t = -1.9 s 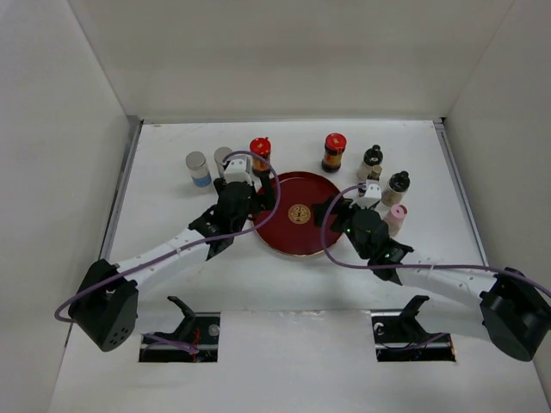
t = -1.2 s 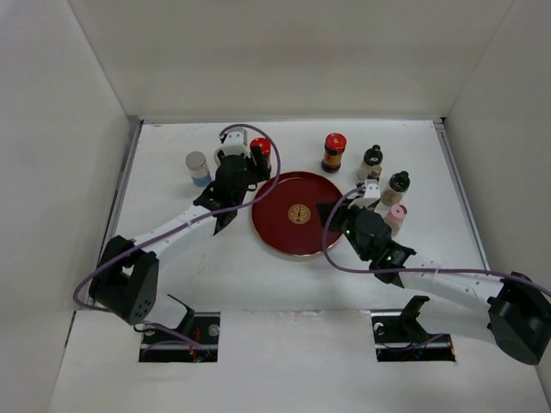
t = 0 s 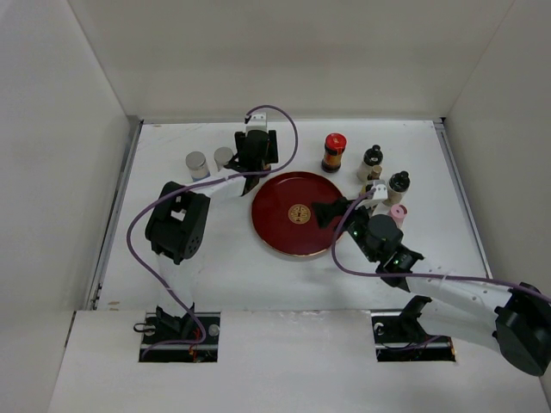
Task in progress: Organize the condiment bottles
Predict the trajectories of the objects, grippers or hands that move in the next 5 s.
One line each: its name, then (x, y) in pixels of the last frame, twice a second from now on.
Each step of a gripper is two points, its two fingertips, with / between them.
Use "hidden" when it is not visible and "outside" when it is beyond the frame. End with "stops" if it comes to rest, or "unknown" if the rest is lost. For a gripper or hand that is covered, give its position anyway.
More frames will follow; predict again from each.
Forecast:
red-lidded sauce jar with tab: (261, 157) (265, 154) (279, 163) (286, 178) stops
red-lidded sauce jar: (333, 152) (333, 152) (333, 152) (333, 152) (333, 152) (333, 152) (333, 152) (337, 159) (329, 162) (319, 171) (313, 176)
robot's left gripper: (251, 150)/(270, 149) (251, 148)/(271, 148) (270, 150)/(292, 152) (276, 171)/(296, 173) (271, 167)/(299, 169) (238, 195)/(265, 192) (237, 205)/(263, 202) (237, 204)/(262, 201) (235, 204)/(259, 200) (236, 204)/(259, 200) (228, 201)/(252, 196)
robot's right gripper: (313, 203)/(332, 201) (313, 203)/(333, 201) (335, 193)/(353, 197) (336, 193)/(354, 198) (335, 195)/(348, 197) (324, 160)/(348, 165) (325, 148)/(348, 151) (330, 154)/(349, 155) (316, 160)/(336, 160) (309, 173)/(329, 173) (299, 168)/(320, 168)

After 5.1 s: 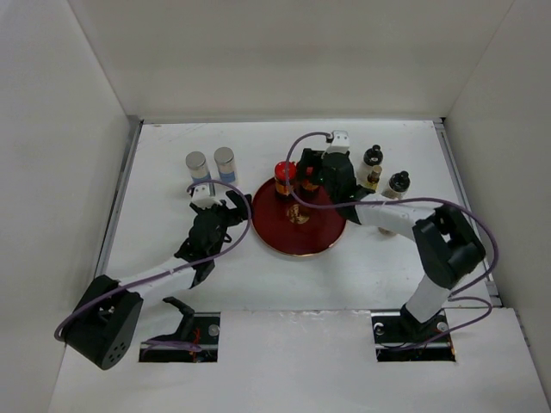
silver-capped shaker with blue label: (226, 166) (226, 166) hidden hidden (260, 174) (268, 192) stops
robot's left gripper: (225, 200)/(249, 195) (218, 168)/(245, 160) (213, 162)/(241, 157) (218, 160)/(236, 158) (246, 159)/(266, 159) (256, 183)/(275, 185) (253, 183)/(282, 185) (228, 171)/(259, 168) (192, 172)/(222, 163) (185, 168)/(212, 158) (189, 166)/(206, 159)
robot's right gripper: (298, 164)/(322, 164) (337, 188)/(341, 188) (325, 204)/(345, 205) stops

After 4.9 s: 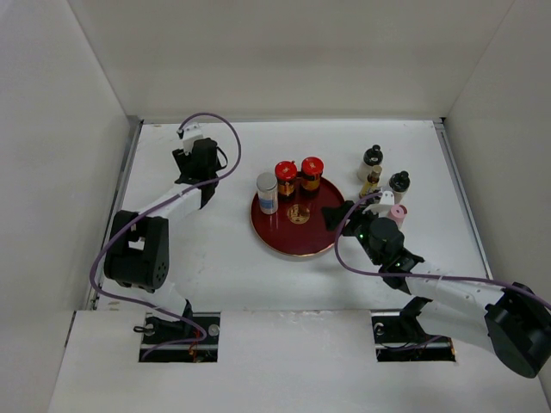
silver-capped shaker with blue label: hidden hidden (256, 212) (262, 214) (267, 216) stops
small yellow-labeled bottle: (371, 182) (371, 182) (371, 182) (371, 182) (371, 182) (371, 182) (371, 182) (371, 182) (371, 182) (371, 182) (341, 177)
robot's left gripper: (189, 166)/(206, 160) (198, 172)/(217, 167) (233, 198)/(254, 198) (255, 202)/(274, 204) (251, 202)/(279, 205) (238, 195)/(269, 196) (213, 209)/(241, 203) (217, 213)/(242, 206) (218, 214)/(243, 206) (220, 215)/(246, 209) (222, 216)/(248, 210)
robot's right gripper: (323, 207)/(344, 208) (323, 207)/(344, 208) (327, 203)/(348, 205) (328, 203)/(349, 205) (334, 204)/(345, 205) (345, 200)/(347, 201) (370, 174)/(376, 177) (373, 160)/(396, 168) (372, 170)/(387, 174) (372, 170)/(380, 172) (348, 159)/(357, 159)

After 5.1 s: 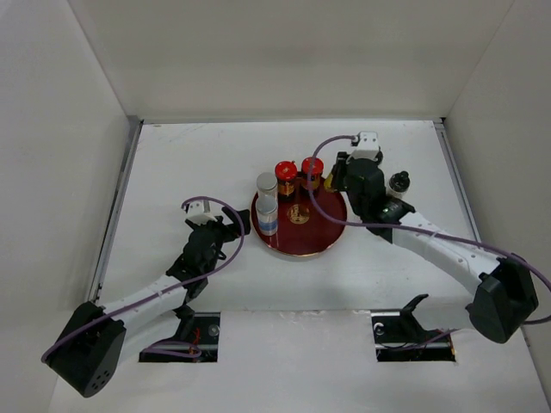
small yellow-labeled bottle: (334, 176) (302, 195) (289, 197) stops
black-capped white bottle: (370, 163) (370, 163) (370, 163) (370, 163) (370, 163) (370, 163) (367, 163) (346, 168) (329, 189) stops
robot's right gripper: (335, 165)/(344, 165) (291, 190)/(299, 188) (281, 188)/(294, 185) (312, 154)/(327, 154) (363, 152)/(387, 158) (362, 150)/(385, 156) (365, 154)/(382, 158) (342, 158)/(360, 161) (326, 182)/(344, 183) (322, 172)/(346, 174) (394, 164)/(410, 171)

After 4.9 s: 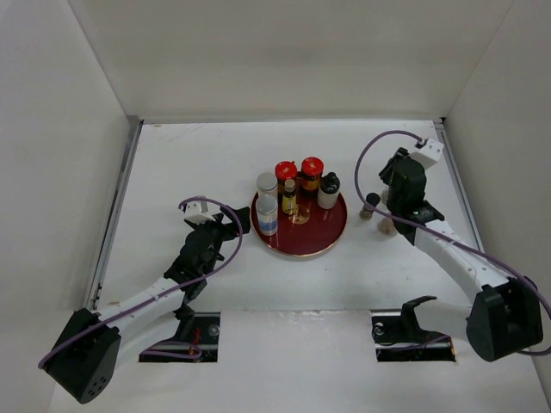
black-capped beige bottle: (395, 188) (395, 188) (396, 185) (391, 175) (349, 182) (314, 201) (310, 204) stops
robot's right gripper: (390, 159)/(399, 164) (388, 177)/(413, 187) (391, 178)/(409, 185) (394, 157)/(412, 165) (340, 175)/(361, 175) (303, 193)/(321, 190) (302, 195)/(321, 192) (340, 174)/(343, 174) (369, 184)/(390, 191) (366, 195)/(383, 199) (368, 195)/(380, 198)

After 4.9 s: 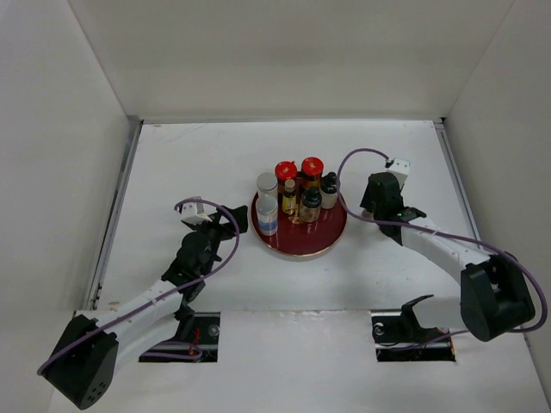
small black-capped spice jar: (369, 206) (349, 207) (332, 209) (331, 210) (331, 210) (331, 210) (331, 210) (331, 210) hidden (331, 210) (331, 210)
pink-capped spice jar: hidden hidden (393, 220) (393, 220) hidden (393, 220) (393, 220) (367, 219) (303, 227) (292, 226) (292, 226)
robot's left gripper: (220, 211)/(245, 206) (220, 212)/(245, 206) (220, 211)/(245, 205) (220, 211)/(245, 205) (220, 211)/(245, 205) (223, 212)/(248, 207) (224, 212)/(249, 207) (221, 215)/(245, 208) (213, 217)/(239, 206) (212, 218)/(238, 207) (204, 214)/(231, 202)
robot's right gripper: (368, 195)/(381, 198) (344, 184)/(357, 186) (327, 199)/(340, 199) (324, 201)/(342, 202) (378, 185)/(384, 187) (392, 201)/(414, 212) (392, 207)/(406, 214) (363, 207)/(379, 210) (298, 218)/(313, 215) (283, 217)/(303, 212) (300, 198)/(328, 194)

